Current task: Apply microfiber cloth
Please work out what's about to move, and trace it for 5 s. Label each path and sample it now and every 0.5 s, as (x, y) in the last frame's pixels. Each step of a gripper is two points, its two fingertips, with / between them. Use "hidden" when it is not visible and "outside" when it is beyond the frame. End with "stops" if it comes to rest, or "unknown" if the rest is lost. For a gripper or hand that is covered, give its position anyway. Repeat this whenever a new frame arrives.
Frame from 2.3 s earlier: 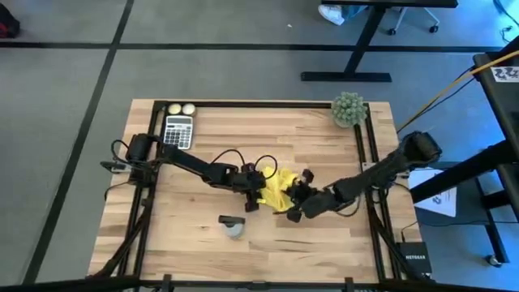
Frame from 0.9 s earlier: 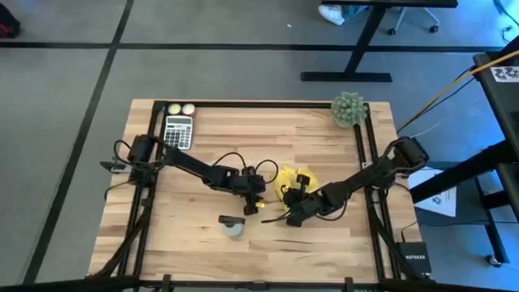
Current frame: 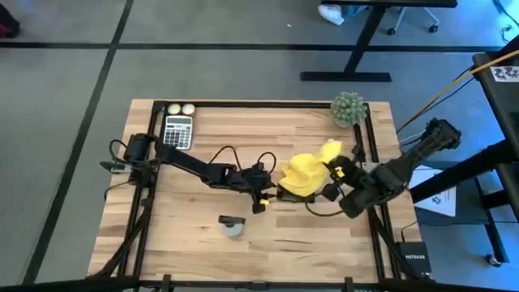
yellow microfiber cloth: (308, 171) (302, 177) (297, 178) (307, 180) (308, 184) (292, 187) (292, 188) (296, 188) (304, 188) (307, 189) (302, 191)
black smartphone: (295, 194) (294, 195) (293, 196) hidden hidden (289, 202) stops
right gripper: (323, 165)/(325, 162) (307, 175)/(310, 172) (291, 183)/(293, 180) (293, 189)/(296, 186) (294, 195)/(297, 191) (284, 195)/(287, 192) (288, 192)/(289, 189) (289, 194)/(291, 190) (294, 195)/(297, 191) (292, 196)/(295, 192) (283, 196)/(285, 192)

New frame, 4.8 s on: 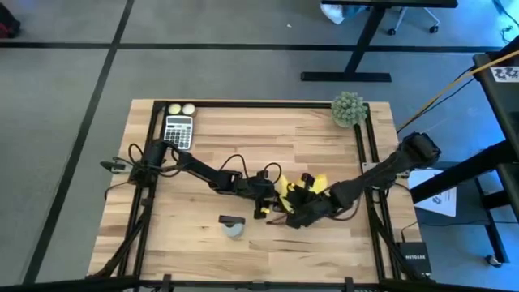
yellow microfiber cloth: (302, 191) (303, 191) (325, 189) (341, 190) (339, 195) (341, 198) stops
left gripper: (277, 203)/(277, 195) (277, 203)/(277, 195) (277, 203)/(277, 195) (275, 203)/(275, 195) (272, 202)/(272, 195) (272, 205)/(273, 197) (271, 205)/(273, 196) (268, 194)/(270, 185) (236, 160)/(236, 156) (221, 154)/(221, 152) (214, 157)/(214, 155)
right gripper: (284, 196)/(286, 192) (281, 195)/(284, 192) (300, 200)/(302, 196) (317, 204)/(319, 200) (316, 213)/(319, 208) (297, 212)/(298, 199) (284, 208)/(284, 188) (297, 198)/(295, 177) (310, 182)/(310, 176) (317, 171)/(317, 168) (320, 164)/(320, 161)

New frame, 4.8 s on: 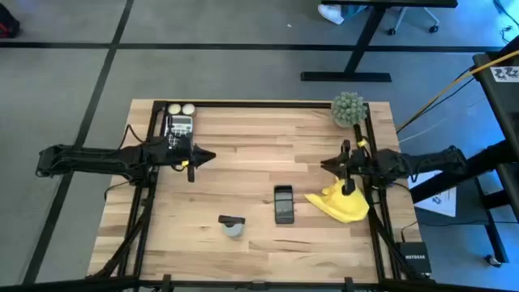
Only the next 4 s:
left gripper: (216, 157)/(216, 154) (212, 158)/(212, 156) (209, 158)/(209, 156) (205, 156)/(205, 154) (201, 155)/(201, 152) stops

